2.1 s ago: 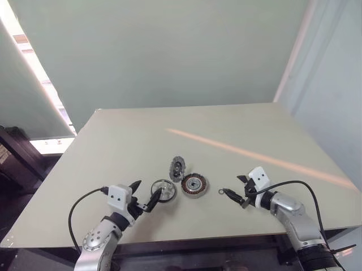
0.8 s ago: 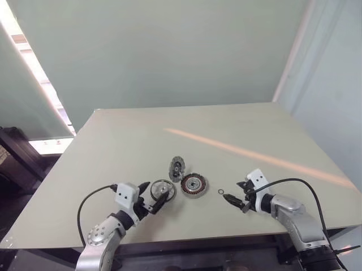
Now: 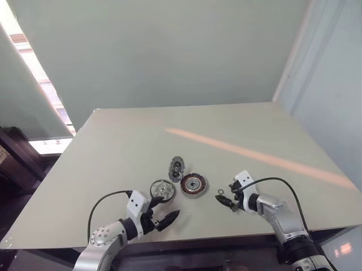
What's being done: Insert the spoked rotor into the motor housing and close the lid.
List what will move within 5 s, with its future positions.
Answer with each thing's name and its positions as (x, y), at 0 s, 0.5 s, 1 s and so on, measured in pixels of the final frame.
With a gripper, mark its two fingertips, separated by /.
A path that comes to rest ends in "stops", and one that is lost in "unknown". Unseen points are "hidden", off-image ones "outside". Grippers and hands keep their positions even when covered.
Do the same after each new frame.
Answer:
small metal ring: (221, 191) (221, 191) (220, 191) (219, 180) (201, 178) (192, 182) stops
left gripper: (163, 198)/(180, 210) (165, 198)/(180, 211) (165, 199)/(180, 212) (163, 197)/(180, 210) (162, 194)/(178, 206) (161, 194)/(177, 206) (160, 195)/(176, 207) (158, 195)/(175, 207) (157, 195)/(174, 206) (154, 194)/(172, 205) (153, 195)/(171, 206)
right gripper: (215, 196)/(228, 185) (213, 195)/(227, 185) (218, 193)/(221, 189) (217, 182)/(219, 178) (200, 180)/(203, 176) (190, 184)/(194, 181) (190, 185)/(193, 182) (189, 185)/(192, 182) (188, 185)/(191, 182) (188, 185)/(190, 182) (186, 187)/(192, 180)

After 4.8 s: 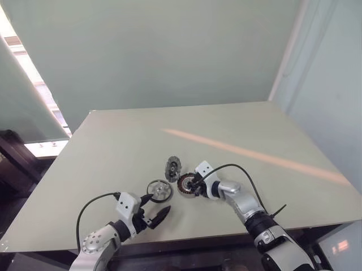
silver spoked rotor: (162, 191) (162, 191) (162, 191) (162, 191) (162, 191) (162, 191) (161, 191) (155, 192) (156, 193) (181, 185) (192, 180)
left gripper: (153, 194)/(171, 205) (153, 195)/(170, 207) (153, 194)/(171, 205) (146, 198)/(164, 203) (139, 204)/(155, 201) (150, 193)/(157, 193) (150, 189)/(152, 191) (144, 194)/(146, 195) (145, 196)/(148, 199) (169, 187)/(172, 189) (182, 180)/(184, 182)
right gripper: (187, 185)/(190, 182) (183, 190)/(194, 178) (187, 185)/(192, 180) (190, 181)/(191, 177) (192, 177)/(190, 173) (194, 181)/(196, 179) (196, 183)/(199, 181) (197, 184)/(199, 181) (199, 185)/(201, 182) (214, 191)/(217, 189) (216, 193)/(218, 190)

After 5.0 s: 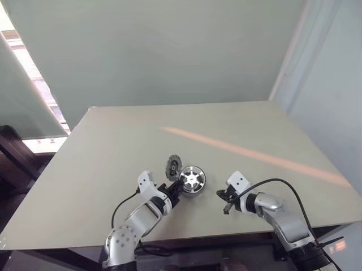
left gripper: (182, 180)/(184, 182) (181, 178)/(184, 181) (180, 177)/(183, 180) (182, 177)/(185, 179) (186, 174)/(190, 177) (175, 180)/(190, 180) (147, 172)/(165, 172) (142, 172)/(161, 172) (143, 174)/(162, 175) (145, 177)/(163, 179) (146, 181)/(165, 183)
right gripper: (216, 193)/(218, 190) (216, 193)/(218, 191) (215, 193)/(218, 191) (215, 193)/(218, 190) (216, 192)/(218, 190) (213, 185)/(216, 183) (195, 181)/(198, 179) (195, 178)/(196, 174) (200, 201)/(206, 188) (203, 197)/(207, 177) (200, 196)/(204, 176)

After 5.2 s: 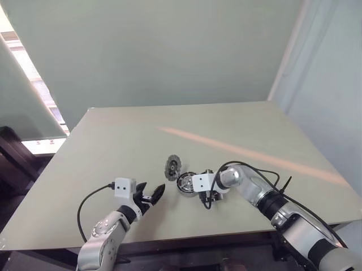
silver spoked rotor: (191, 182) (195, 176) (194, 180) (192, 189) hidden hidden hidden hidden (184, 194) stops
motor housing with copper coils: (191, 185) (195, 178) (194, 182) (192, 191) (189, 197) (187, 199) (186, 198) stops
round grey motor lid: (174, 168) (197, 154) (192, 159) (192, 167) (192, 172) stops
left gripper: (147, 182)/(165, 184) (147, 182)/(165, 184) (146, 182)/(165, 183) (144, 181)/(163, 182) (143, 181)/(161, 182) (140, 181)/(159, 181) stops
right gripper: (199, 195)/(203, 175) (198, 189)/(201, 171) (197, 193)/(200, 174) (194, 201)/(196, 181) (188, 208)/(192, 187) (184, 209)/(191, 188) (182, 208)/(190, 187) (179, 207)/(188, 185) (182, 209)/(188, 188) (189, 208)/(191, 185) (189, 208)/(188, 184)

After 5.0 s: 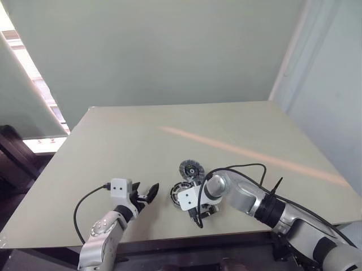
round grey motor lid: (192, 171) (197, 174) (199, 177) (201, 182) (200, 184) (200, 184) (200, 184) (199, 183) (183, 191) stops
left gripper: (140, 182)/(159, 183) (140, 182)/(159, 183) (140, 182)/(159, 182) (140, 181)/(159, 182) (138, 183)/(157, 184) (136, 186)/(154, 187) (134, 189)/(152, 190) (134, 188)/(152, 190) (142, 193)/(147, 194) (148, 194)/(151, 195) (151, 195)/(154, 196)
right gripper: (189, 208)/(188, 184) (189, 205)/(187, 183) (184, 207)/(187, 184) (177, 208)/(186, 186) (179, 196)/(188, 178) (184, 180)/(191, 166) (189, 165)/(193, 155) (200, 186)/(200, 177) (179, 198)/(185, 184) (176, 190)/(184, 175) (177, 190)/(184, 174)

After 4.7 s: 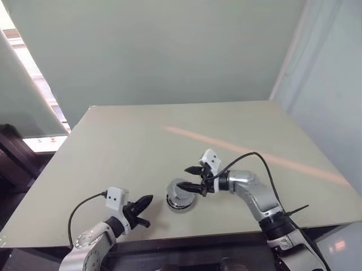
right gripper: (176, 185)/(184, 170) (177, 193)/(184, 177) (175, 198)/(184, 182) (174, 201)/(182, 185) stops

